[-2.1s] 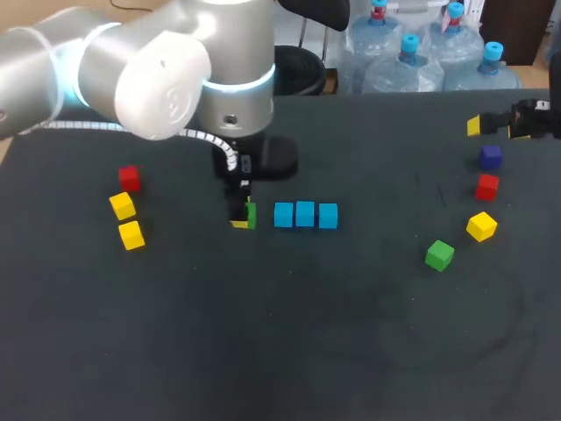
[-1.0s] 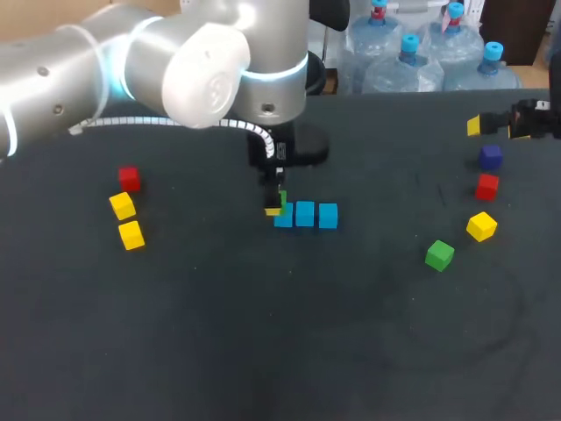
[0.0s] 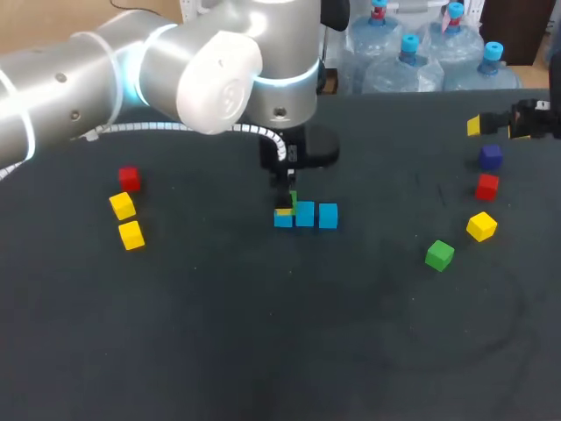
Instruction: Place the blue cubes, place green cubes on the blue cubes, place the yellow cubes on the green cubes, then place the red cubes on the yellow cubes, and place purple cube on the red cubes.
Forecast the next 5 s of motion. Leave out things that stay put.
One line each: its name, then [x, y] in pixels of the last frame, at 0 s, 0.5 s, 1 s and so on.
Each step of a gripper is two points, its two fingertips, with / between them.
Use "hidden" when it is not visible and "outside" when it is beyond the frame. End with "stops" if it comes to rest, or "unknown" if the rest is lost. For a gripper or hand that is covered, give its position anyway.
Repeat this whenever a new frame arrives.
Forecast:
robot's left gripper: [284, 198]/[284, 211] [286, 198]/[286, 211] [288, 197]/[288, 210] [287, 198]/[287, 210] [287, 197]/[287, 209] [285, 196]/[285, 209] [286, 197]/[286, 211] [283, 178]/[284, 214] [252, 159]/[257, 197] [213, 166]/[219, 211] [271, 167]/[264, 212]

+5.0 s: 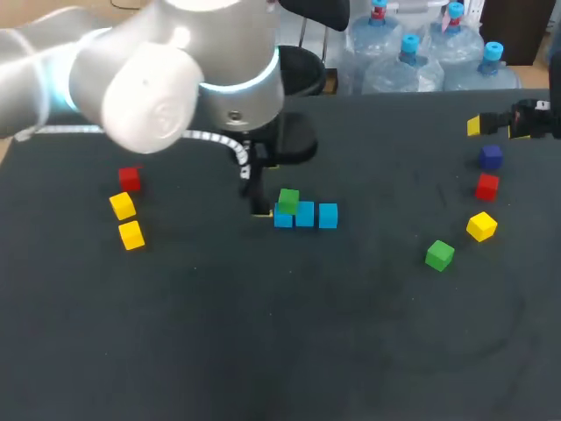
robot's left gripper: [271, 167]/[264, 212] [291, 160]/[285, 197] [288, 171]/[281, 197] [288, 179]/[284, 194] [281, 177]/[276, 196] [268, 176]/[264, 200] [248, 159]/[248, 197] [246, 199]/[240, 241] [263, 228]/[260, 248] [281, 234]/[281, 234] [301, 227]/[301, 227]

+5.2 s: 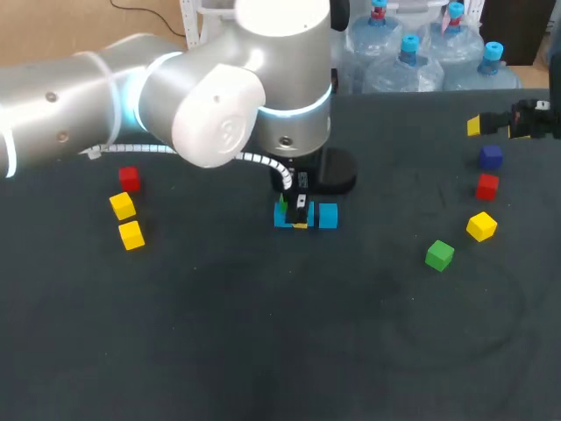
robot's left gripper: [301, 224]/[301, 224] [303, 218]/[303, 218] [303, 216]/[303, 216] [308, 208]/[308, 208] [269, 176]/[270, 202] [274, 180]/[279, 223] [288, 175]/[297, 214] [287, 178]/[295, 209] [288, 186]/[291, 201] [289, 189]/[291, 200] [292, 191]/[293, 202]

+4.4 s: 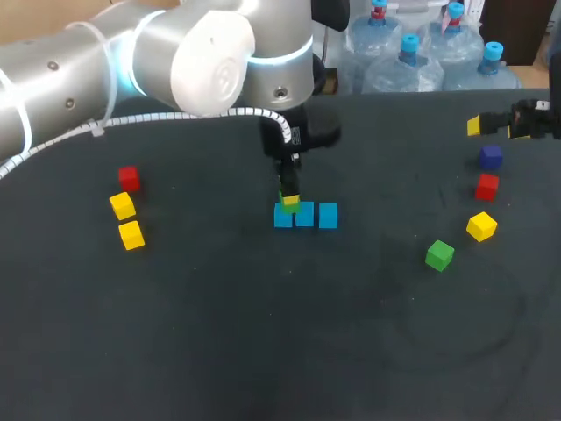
robot's left gripper: [288, 189]/[291, 200] [292, 191]/[293, 202] [292, 192]/[293, 203] [290, 190]/[290, 201] [290, 190]/[290, 202] [288, 190]/[288, 202] [288, 190]/[289, 202] [289, 185]/[290, 210] [284, 165]/[286, 203] [248, 159]/[252, 199] [226, 161]/[231, 202]

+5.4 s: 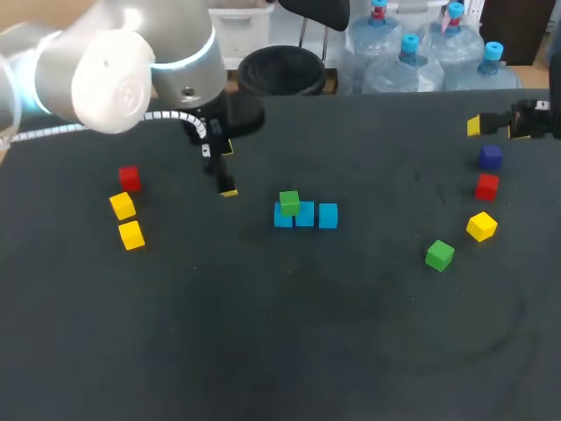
robot's left gripper: [227, 153]/[231, 192] [236, 149]/[238, 188] [235, 145]/[237, 185] [236, 145]/[238, 184] [213, 158]/[220, 199] [193, 173]/[203, 220] [189, 165]/[199, 214] stops
robot's right gripper: [472, 131]/[510, 134] [472, 131]/[510, 134] [472, 131]/[510, 134] [472, 131]/[510, 134] [472, 131]/[510, 134] [472, 131]/[510, 134] [472, 131]/[510, 134] [454, 135]/[493, 138] [429, 201]/[462, 185] [434, 250]/[466, 228] [435, 266]/[458, 233]

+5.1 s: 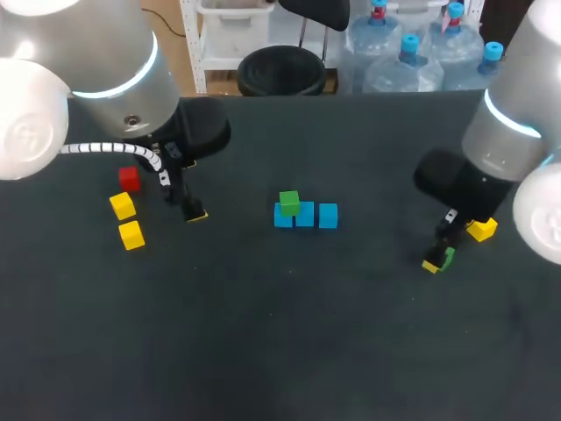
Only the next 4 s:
green cube: [439, 255] [439, 255] [438, 256] [423, 231] [407, 206] [386, 193] [358, 196] [344, 198] [333, 199]
robot's right gripper: [432, 268]/[454, 233] [436, 262]/[448, 242] [435, 259]/[442, 247] [432, 240]/[434, 226] [420, 215]/[418, 200] [385, 192]/[384, 180] [359, 200]/[354, 189] [343, 200]/[340, 189] [332, 203]/[330, 192]

